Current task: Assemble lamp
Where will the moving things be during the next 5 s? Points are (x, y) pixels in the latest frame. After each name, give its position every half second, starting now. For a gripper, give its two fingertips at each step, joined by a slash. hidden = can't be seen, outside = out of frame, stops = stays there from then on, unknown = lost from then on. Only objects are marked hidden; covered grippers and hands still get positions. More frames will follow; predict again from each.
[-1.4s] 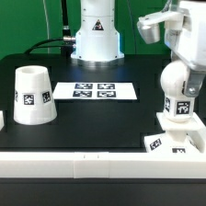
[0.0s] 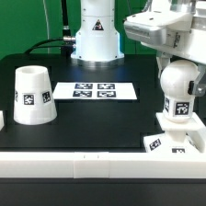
gripper: (192, 92)/(167, 82) (180, 94)/(171, 81) (173, 94)/(178, 83) (166, 92)/(185, 84) (160, 91)/(193, 86) (159, 89)/(197, 88) (158, 87)/(198, 89) (163, 85)/(198, 91) (171, 84)/(196, 93) (168, 82)/(202, 92) (162, 84)/outside

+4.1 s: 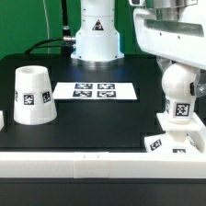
gripper: (173, 84)/(196, 93) (166, 81)/(204, 90) (162, 85)/outside (157, 89)/(201, 84) (161, 91)/(195, 81) (169, 94)/(187, 81) (192, 94)/(183, 80) (200, 95)/(180, 81) (195, 95)/(177, 83) (190, 95)/(179, 83) (178, 95)/(189, 83)

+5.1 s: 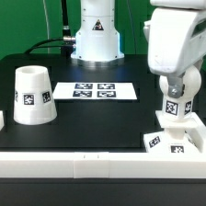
white lamp bulb: (179, 91) (179, 91) (179, 90) (175, 91) (171, 90) stops
white square lamp base: (174, 139) (174, 139) (174, 139) (171, 139) (166, 138) stops
gripper: (177, 94)/(190, 83) (169, 92)/(195, 85) (161, 90)/(199, 88) (156, 88)/(196, 90) (151, 86)/(188, 91) (152, 80)/(198, 84) (141, 59)/(186, 58) (143, 61)/(188, 61) (94, 58)/(134, 56) (81, 60)/(120, 58) (54, 62)/(89, 60)

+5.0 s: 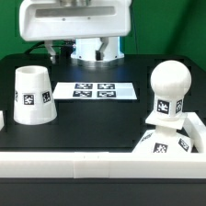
white conical lamp shade: (34, 96) (34, 96) (34, 96) (35, 96) (38, 94) (42, 92) (60, 80) (88, 60) (115, 43) (140, 28) (156, 28)
gripper: (54, 62)/(89, 60) (50, 63)/(85, 61) (36, 68)/(71, 65) (35, 76)/(69, 72) (46, 77)/(60, 76) (55, 78)/(57, 77) (86, 71)/(88, 71) (120, 32)/(123, 32) (121, 30)/(124, 30) (150, 8)/(152, 8) outside

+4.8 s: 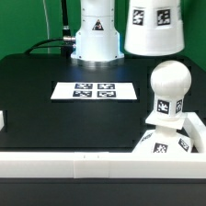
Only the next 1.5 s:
white square lamp base: (165, 137) (162, 136) (160, 134) (158, 133)
white conical lamp shade: (155, 18) (158, 41) (161, 64) (163, 78)
gripper: outside (199, 23)/(203, 22) (191, 53)/(194, 52) (180, 60)/(189, 58)

